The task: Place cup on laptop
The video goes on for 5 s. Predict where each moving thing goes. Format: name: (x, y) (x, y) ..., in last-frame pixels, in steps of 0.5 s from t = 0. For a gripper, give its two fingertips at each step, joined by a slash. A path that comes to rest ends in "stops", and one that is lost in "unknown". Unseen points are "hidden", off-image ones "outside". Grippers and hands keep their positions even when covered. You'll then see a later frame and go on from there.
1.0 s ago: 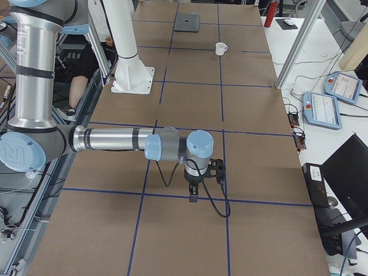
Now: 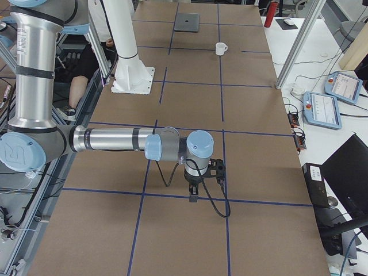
white cup: (221, 49) (221, 49) (221, 49) (221, 49) (221, 49) (221, 48) (219, 42) (210, 25) (202, 10) (190, 9) (188, 11)
right gripper: outside outside (233, 32)/(233, 29) (232, 43)/(231, 40) (229, 49)/(229, 46) (228, 49)/(228, 47) (224, 44)/(224, 42) (216, 28)/(216, 26) (207, 13)/(207, 11) (195, 12)/(195, 10) (193, 14)/(193, 12)

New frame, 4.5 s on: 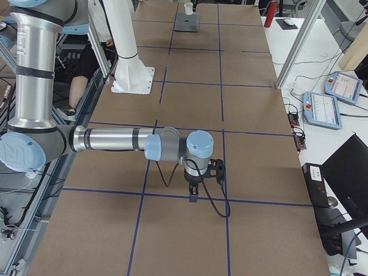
white cup: (189, 9) (188, 11) (188, 14) (187, 16) stops
right gripper: (194, 12)/(194, 10) (193, 14)/(193, 12) (192, 16)/(192, 15) (192, 19)/(192, 17) (192, 18)/(192, 16) (192, 17)/(192, 15) outside outside outside outside outside

